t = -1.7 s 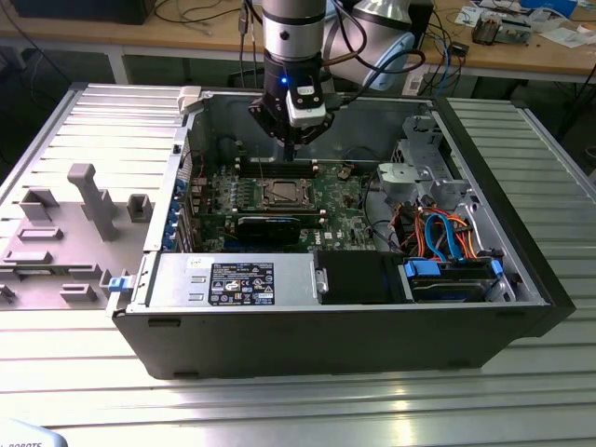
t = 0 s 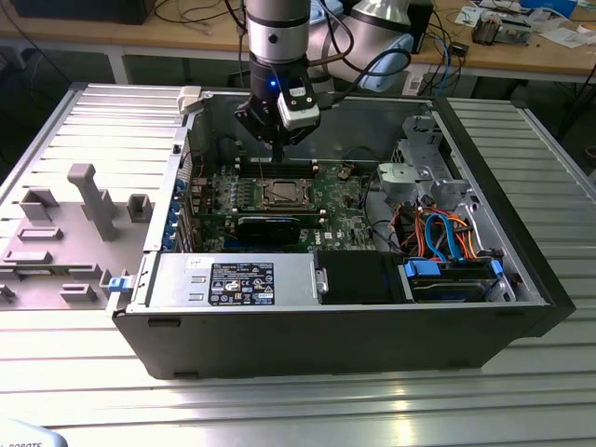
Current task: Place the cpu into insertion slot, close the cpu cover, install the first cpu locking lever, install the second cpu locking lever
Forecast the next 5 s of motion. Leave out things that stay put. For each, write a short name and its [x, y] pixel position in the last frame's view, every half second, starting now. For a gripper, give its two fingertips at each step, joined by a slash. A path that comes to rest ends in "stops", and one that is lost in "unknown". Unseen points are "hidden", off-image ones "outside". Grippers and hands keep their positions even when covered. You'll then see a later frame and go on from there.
gripper: [278, 160]/[278, 160] [278, 161]/[277, 161] [278, 161]/[277, 161] [276, 161]/[276, 161] [271, 161]/[270, 161] [270, 161]/[270, 161] stops

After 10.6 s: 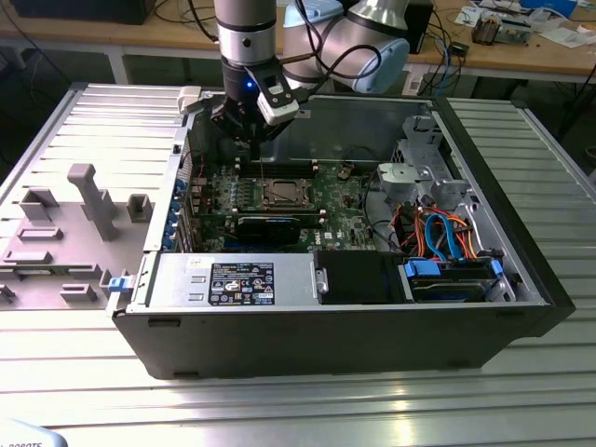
metal cpu locking lever: [262, 163] [264, 163] [277, 168] stops
gripper: [255, 158]/[254, 158] [259, 158]/[259, 158] [263, 159]/[262, 159] [265, 159]/[265, 159] [265, 159]/[265, 159] [265, 159]/[265, 159] [267, 159]/[267, 159] [272, 161]/[271, 161] [274, 164]/[273, 164] stops

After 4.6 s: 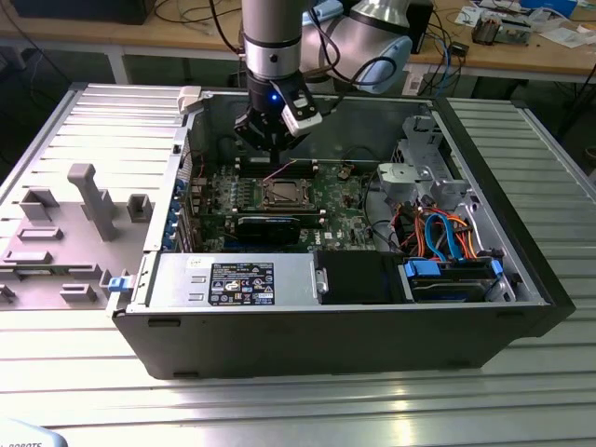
gripper: [275, 166]/[274, 166] [276, 166]/[275, 166] [287, 168]/[287, 168] [291, 172]/[291, 172] stops

